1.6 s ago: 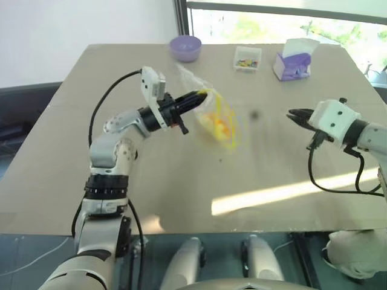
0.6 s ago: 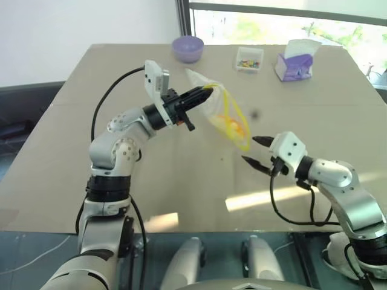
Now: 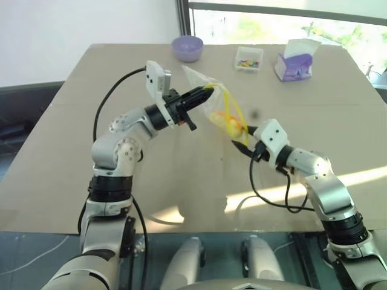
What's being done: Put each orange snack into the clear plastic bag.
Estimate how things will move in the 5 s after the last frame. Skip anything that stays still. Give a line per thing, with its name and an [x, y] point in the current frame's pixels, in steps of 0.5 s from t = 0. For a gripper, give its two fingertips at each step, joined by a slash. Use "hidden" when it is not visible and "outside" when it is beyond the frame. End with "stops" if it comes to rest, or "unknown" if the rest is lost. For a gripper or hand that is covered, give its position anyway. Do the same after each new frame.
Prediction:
clear plastic bag with yellow zipper: [219, 106] [231, 110] [246, 109] [244, 119] [243, 127] [241, 126] [246, 113] [252, 102] [253, 115] [250, 132] [249, 137]
orange bread bun snack: [226, 123] [241, 122] [259, 114] [256, 123] [254, 131] [253, 131] [260, 118] [266, 109] [266, 123] [264, 133] [264, 137]
left gripper: [212, 88]/[214, 90] [215, 93]/[216, 95] [218, 96]/[220, 98] [219, 109]/[220, 112] [219, 119]/[221, 122] [219, 118]/[220, 121] [224, 103]/[226, 106] [230, 89]/[232, 91] [229, 97]/[231, 99] [225, 131]/[226, 133] [225, 138]/[226, 141]
right gripper: [243, 126]/[232, 141] [259, 123]/[253, 132] [278, 112]/[277, 116] [276, 124]/[269, 136] [274, 134]/[264, 150] [273, 137]/[271, 141] [281, 124]/[279, 127] [290, 109]/[288, 113] [296, 107]/[293, 112] [289, 133]/[282, 146] [273, 137]/[264, 154]

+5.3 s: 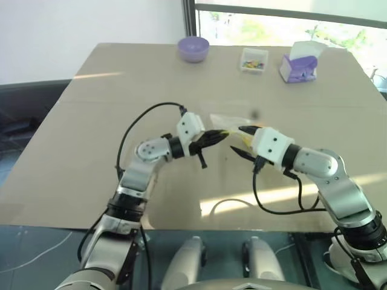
left gripper: [227, 131]/[229, 134] [230, 127]/[231, 130] [230, 127]/[231, 130] [229, 127]/[230, 130] [229, 127]/[230, 130] [229, 127]/[230, 130] [229, 127]/[230, 130] [230, 127]/[231, 130] [231, 127]/[232, 130] [228, 125]/[230, 128] [226, 123]/[227, 127]
right gripper: [238, 127]/[230, 146] [233, 125]/[229, 135] [235, 127]/[232, 136] [238, 127]/[234, 136] [239, 126]/[236, 132] [239, 127]/[236, 132] [237, 125]/[233, 136] [235, 126]/[233, 132] [241, 130]/[240, 134] [263, 134]/[261, 138] [280, 135]/[278, 139]

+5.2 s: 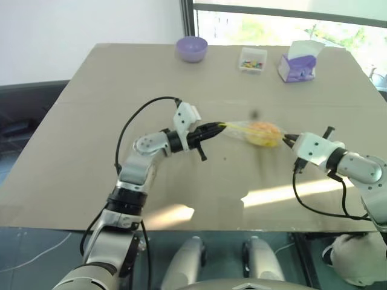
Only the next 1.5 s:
clear plastic bag with yellow zipper: [253, 133] [255, 131] [264, 117] [249, 133]
orange bread bun snack: [264, 134] [265, 132] [281, 126] [265, 133]
left gripper: [225, 123]/[226, 126] [225, 123]/[226, 126] [226, 90]/[227, 93] [213, 140]/[216, 146]
right gripper: [284, 135]/[282, 139] [294, 131]/[292, 135] [308, 87]/[305, 92] [292, 142]/[286, 150]

